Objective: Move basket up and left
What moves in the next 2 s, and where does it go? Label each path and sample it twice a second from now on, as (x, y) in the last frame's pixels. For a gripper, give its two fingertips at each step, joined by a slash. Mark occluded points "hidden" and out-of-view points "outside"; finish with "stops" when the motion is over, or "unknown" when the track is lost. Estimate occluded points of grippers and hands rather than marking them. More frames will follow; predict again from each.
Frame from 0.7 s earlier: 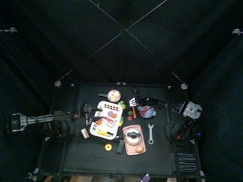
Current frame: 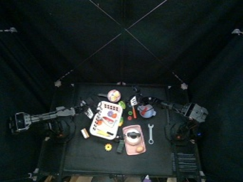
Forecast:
white plastic basket with toys: (106, 120) (104, 120) (102, 119) (98, 116) (95, 112)
left gripper: (92, 117)/(100, 109) (95, 115)/(100, 110) (96, 112)/(98, 108) (93, 108)/(96, 104) (92, 105)/(94, 101)

